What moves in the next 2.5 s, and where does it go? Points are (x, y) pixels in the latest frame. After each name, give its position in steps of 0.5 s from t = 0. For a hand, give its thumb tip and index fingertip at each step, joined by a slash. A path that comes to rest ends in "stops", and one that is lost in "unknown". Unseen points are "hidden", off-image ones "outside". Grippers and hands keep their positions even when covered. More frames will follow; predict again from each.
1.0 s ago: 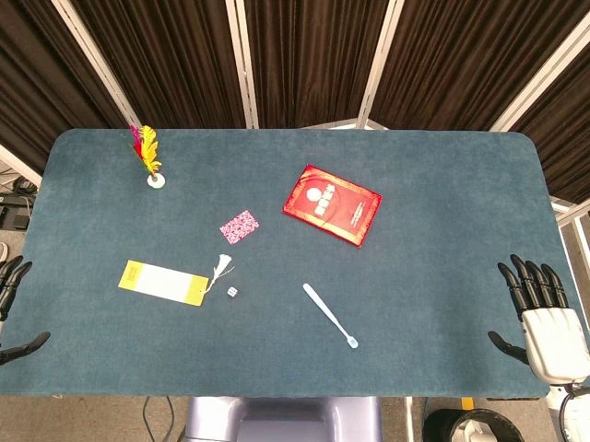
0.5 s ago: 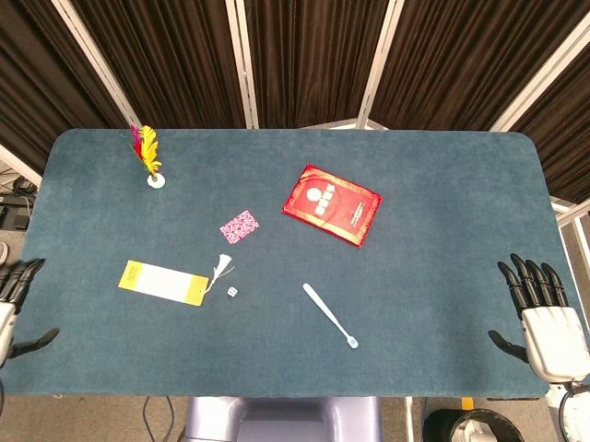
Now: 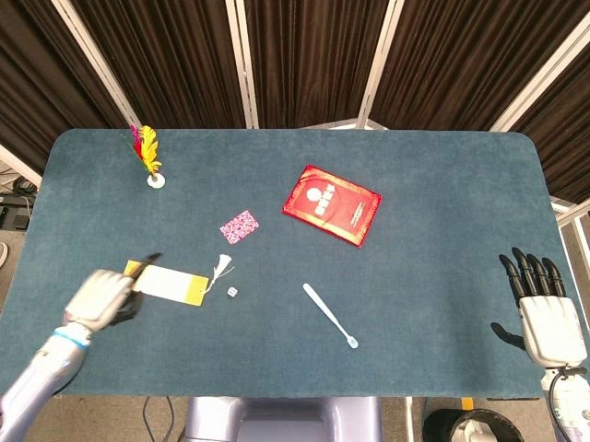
left hand: (140, 296)/(160, 254) (207, 312)/(231, 282) (211, 319)/(232, 290) (210, 324)/(231, 294) (197, 326)/(219, 295) (183, 325)/(204, 295)
right hand: (492, 324)/(501, 256) (499, 321)/(509, 253) stops

